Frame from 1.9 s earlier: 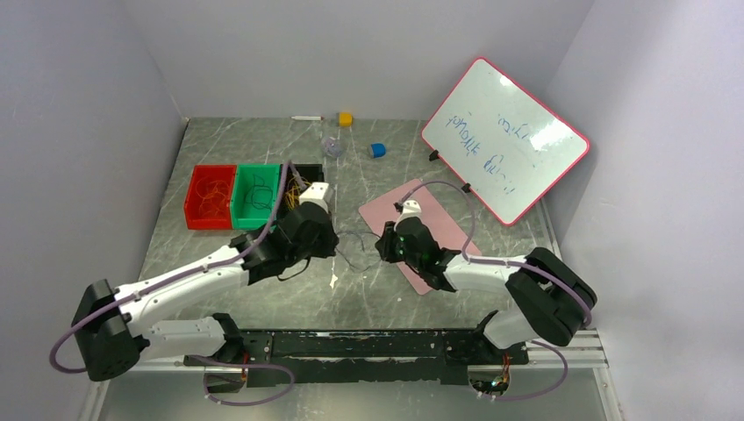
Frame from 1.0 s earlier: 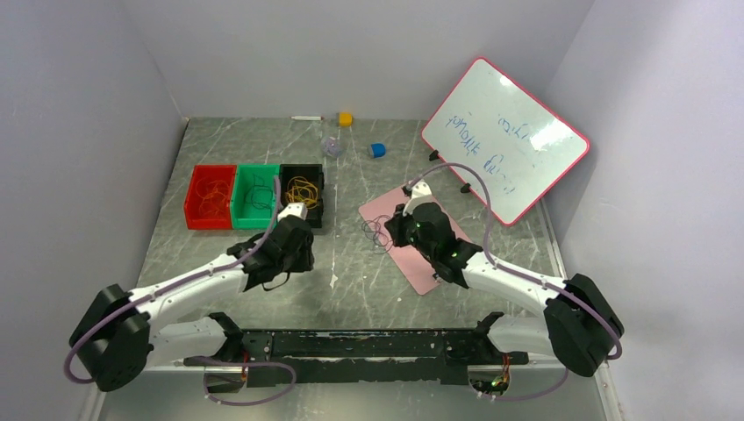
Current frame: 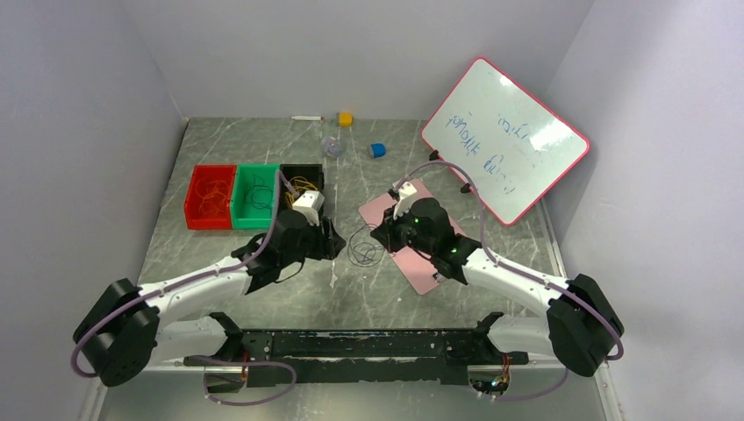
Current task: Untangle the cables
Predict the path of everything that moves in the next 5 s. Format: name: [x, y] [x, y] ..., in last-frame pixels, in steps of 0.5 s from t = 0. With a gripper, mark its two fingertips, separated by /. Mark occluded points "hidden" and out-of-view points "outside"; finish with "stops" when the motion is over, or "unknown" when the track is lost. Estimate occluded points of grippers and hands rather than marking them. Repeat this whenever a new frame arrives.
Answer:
thin purple cable: [365, 245] [377, 247] [382, 248] [382, 247] [389, 231] [390, 216] [390, 214] [390, 219] [395, 222] [382, 216] [343, 185]
robot's left gripper: [329, 238]/[345, 241] [345, 236]/[358, 239] [358, 238]/[369, 242] [365, 246]/[372, 248] [364, 248]/[368, 249] [364, 248]/[365, 248] [347, 248]/[347, 248] [306, 243]/[307, 243] [277, 192]/[277, 191] [266, 186]/[266, 186] [246, 180]/[246, 180]
robot's right gripper: [372, 232]/[372, 232] [395, 238]/[395, 238] [405, 240]/[405, 240] [405, 236]/[405, 236] [409, 207]/[409, 207] [417, 193]/[417, 193] [433, 189]/[433, 189] [453, 199]/[453, 199] [425, 228]/[425, 228] [406, 215]/[406, 215] [346, 170]/[346, 170]

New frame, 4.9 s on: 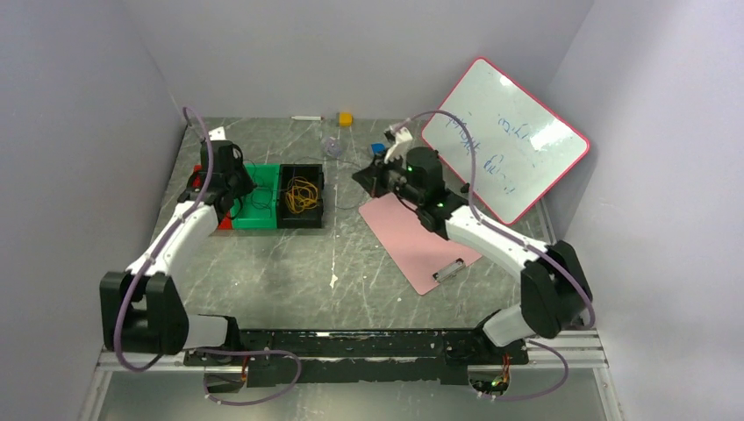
thin purple cable: [351, 188] [286, 162] [279, 181] [261, 188] [258, 194] stops
robot's left gripper: [248, 181]/[248, 181] [256, 184]/[256, 184] [240, 181]/[252, 175] [222, 181]/[239, 173] [213, 190]/[232, 183] [215, 193]/[234, 186] [220, 200]/[239, 193] [236, 200]/[254, 194] [251, 187]/[271, 188] [263, 192]/[278, 197] [262, 195]/[274, 199]
robot's right gripper: [354, 175]/[354, 175] [299, 152]/[299, 152] [291, 157]/[291, 157] [272, 166]/[272, 166] [275, 174]/[275, 174] [262, 172]/[268, 168] [258, 180]/[264, 176] [330, 161]/[339, 159] [353, 206]/[361, 204] [356, 208]/[365, 206] [358, 213]/[367, 210]

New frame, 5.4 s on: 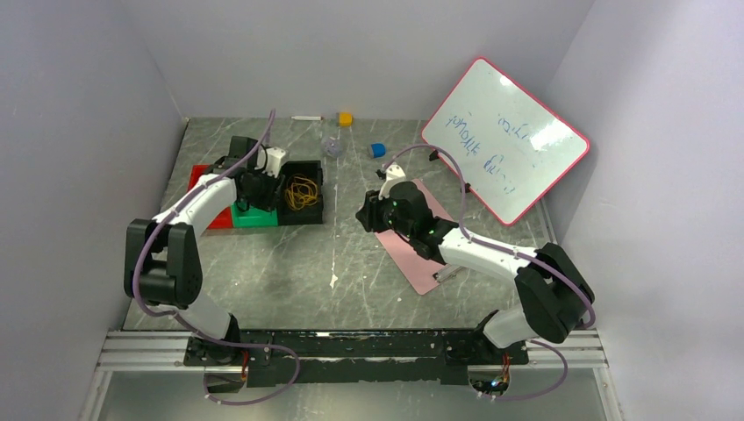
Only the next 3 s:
robot's left gripper: [264, 203]/[276, 208] [264, 204]/[266, 205] [264, 195]/[266, 196] [271, 188]/[273, 189] [261, 186]/[272, 188] [237, 172]/[259, 172] [205, 209]/[239, 198]
robot's right gripper: [357, 214]/[366, 211] [357, 215]/[366, 212] [357, 215]/[366, 212] [357, 217]/[366, 214] [358, 216]/[367, 213] [387, 183]/[406, 180] [427, 205]/[463, 207]

